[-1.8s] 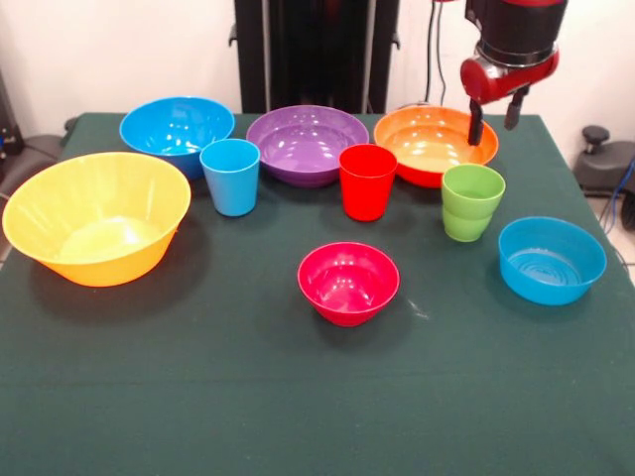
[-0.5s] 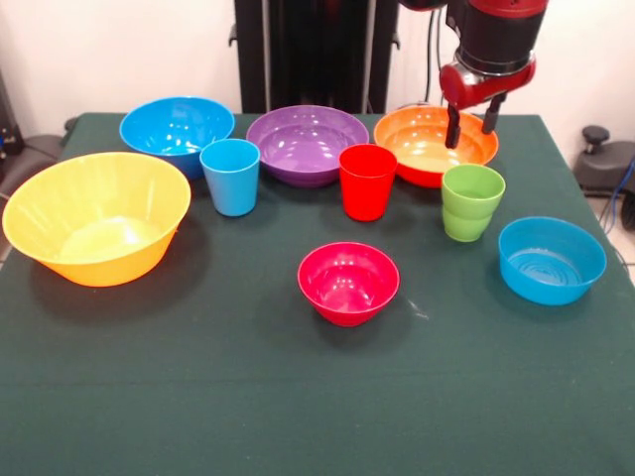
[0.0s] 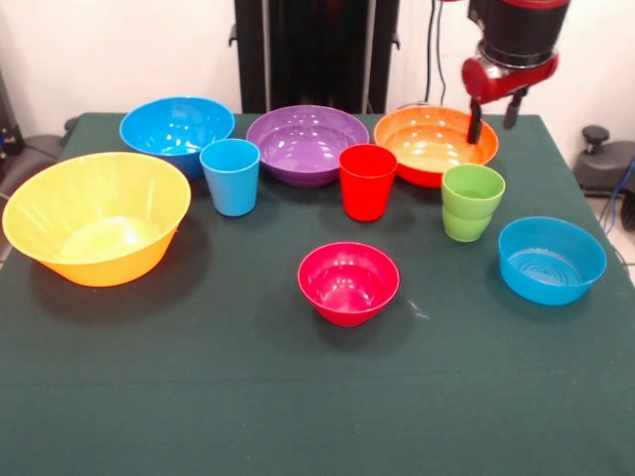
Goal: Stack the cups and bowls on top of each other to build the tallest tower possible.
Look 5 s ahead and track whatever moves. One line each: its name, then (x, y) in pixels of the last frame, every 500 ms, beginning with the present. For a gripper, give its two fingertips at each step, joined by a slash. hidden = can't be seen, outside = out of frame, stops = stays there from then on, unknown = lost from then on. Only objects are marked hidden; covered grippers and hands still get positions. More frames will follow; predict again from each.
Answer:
gripper: (506, 127)/(480, 138) (557, 141)/(531, 153) (563, 164)/(536, 175) (566, 186)/(536, 195) (580, 205)/(551, 216) (589, 209)/(562, 220) (592, 208)/(565, 219) (577, 219)/(551, 228) (572, 224)/(546, 233) stops

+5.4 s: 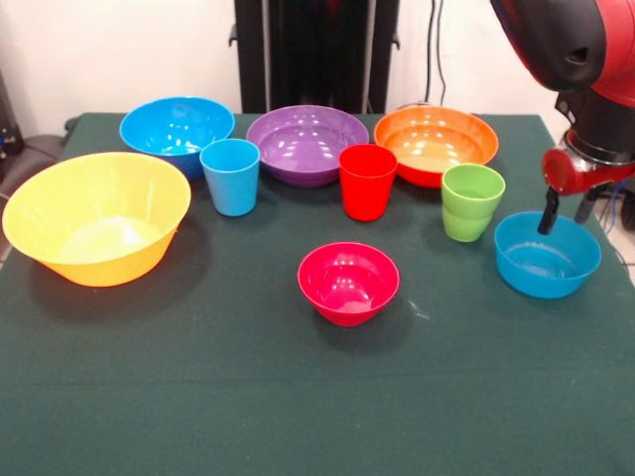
translucent blue bowl: (547, 254) (547, 254) (547, 254) (547, 254) (547, 254) (547, 254) (547, 254) (546, 255) (538, 260) (534, 258) (509, 249)
green cup: (470, 201) (470, 201) (470, 201) (470, 201) (470, 201) (470, 201) (470, 201) (470, 201) (470, 201) (468, 199) (457, 189)
gripper: (579, 222)/(552, 231) (590, 218)/(563, 226) (593, 215)/(566, 224) (592, 214)/(564, 222) (588, 215)/(560, 222) (586, 215)/(558, 223) (585, 228)/(558, 236) (575, 237)/(548, 245) (559, 240)/(532, 246) (555, 233)/(531, 238) (544, 233)/(544, 233)

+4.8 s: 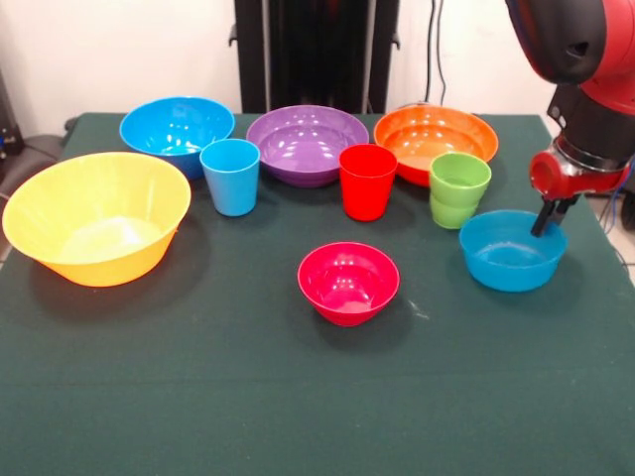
translucent blue bowl: (513, 250) (502, 247) (509, 241) (508, 234) (425, 221) (335, 209) (344, 216) (369, 223) (367, 228) (365, 234) (360, 241)
gripper: (545, 234)/(545, 234) (541, 233)/(541, 233) (544, 230)/(544, 230) (559, 220)/(559, 220) (499, 211)/(499, 211) (400, 200)/(400, 200) (396, 204)/(396, 204) (428, 209)/(428, 209) (426, 215)/(426, 215) (424, 218)/(424, 218) (416, 227)/(416, 227)

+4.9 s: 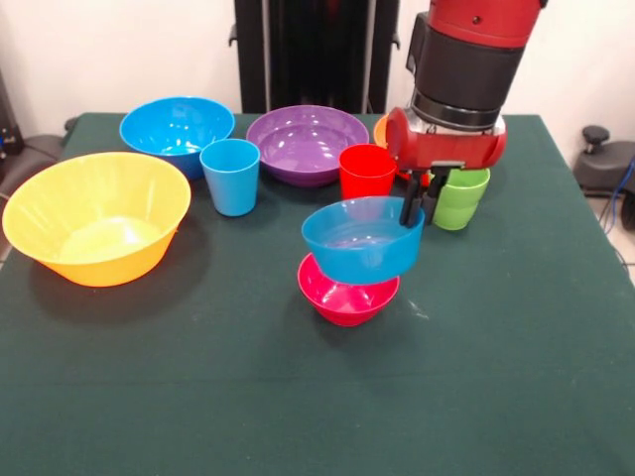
translucent blue bowl: (363, 239) (353, 246) (343, 249) (341, 249) (342, 248) (342, 247) (342, 246) (345, 255) (347, 264) stops
gripper: (419, 224)/(419, 224) (406, 233)/(406, 233) (396, 235)/(396, 235) (394, 235)/(394, 235) (395, 235)/(395, 235) (394, 233)/(394, 233) (394, 232)/(394, 232) (394, 233)/(393, 233) (410, 233)/(376, 235) (413, 232)/(379, 234) (438, 202)/(404, 205)

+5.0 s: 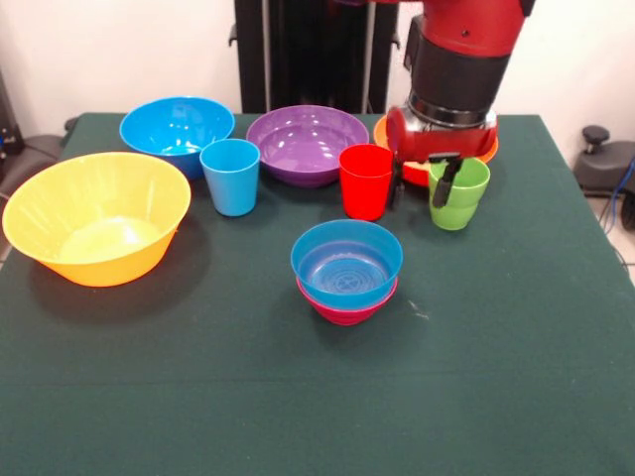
gripper: (439, 201)/(405, 204) (438, 162)/(402, 165) (439, 154)/(402, 157) (456, 159)/(422, 163) (461, 152)/(429, 158) (477, 157)/(447, 164) (499, 158)/(470, 167) (511, 158)/(483, 167) (516, 157)/(490, 167) (508, 160)/(482, 170) (495, 161)/(468, 170)

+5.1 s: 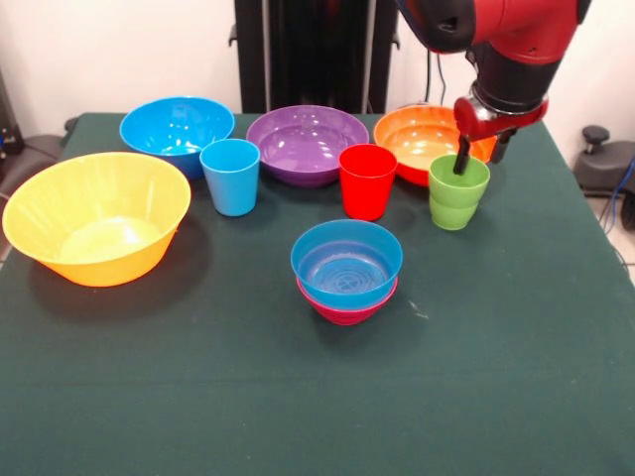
green cup: (456, 190) (456, 190) (456, 190) (454, 191) (434, 194) (428, 193) (430, 185) (432, 174) (427, 153) (398, 162) (372, 172)
gripper: (495, 161)/(468, 170) (496, 170)/(469, 178) (499, 178)/(474, 186) (482, 177)/(456, 184) (457, 182)/(457, 182) (451, 181)/(451, 181) (458, 178)/(458, 178) (463, 166)/(463, 166) (461, 142)/(461, 142) (443, 144)/(443, 144) (410, 157)/(410, 157)

